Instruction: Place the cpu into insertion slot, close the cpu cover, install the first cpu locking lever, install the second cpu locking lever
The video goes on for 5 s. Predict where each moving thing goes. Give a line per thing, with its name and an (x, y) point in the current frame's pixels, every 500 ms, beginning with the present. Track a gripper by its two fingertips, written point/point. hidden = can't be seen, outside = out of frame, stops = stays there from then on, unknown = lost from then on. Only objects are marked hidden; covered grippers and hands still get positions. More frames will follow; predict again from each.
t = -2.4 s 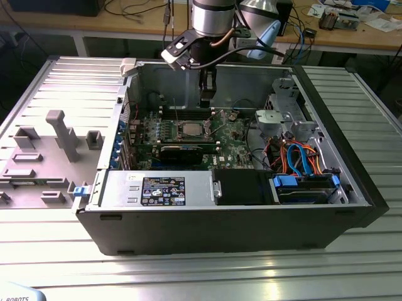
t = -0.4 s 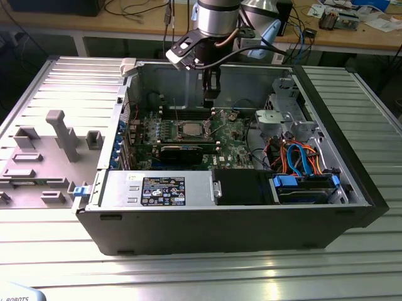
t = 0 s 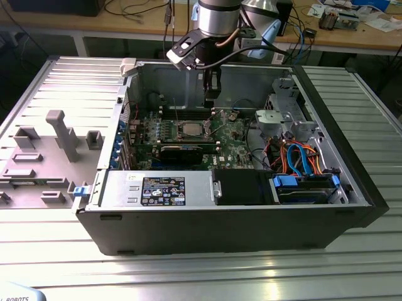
gripper: (208, 107)/(208, 106) (210, 107)/(210, 106) (210, 107)/(210, 106) (210, 107)/(210, 106) (215, 108)/(215, 108) (220, 110)/(220, 110) (224, 113)/(224, 113) (228, 114)/(228, 114) (232, 115)/(232, 114) stops

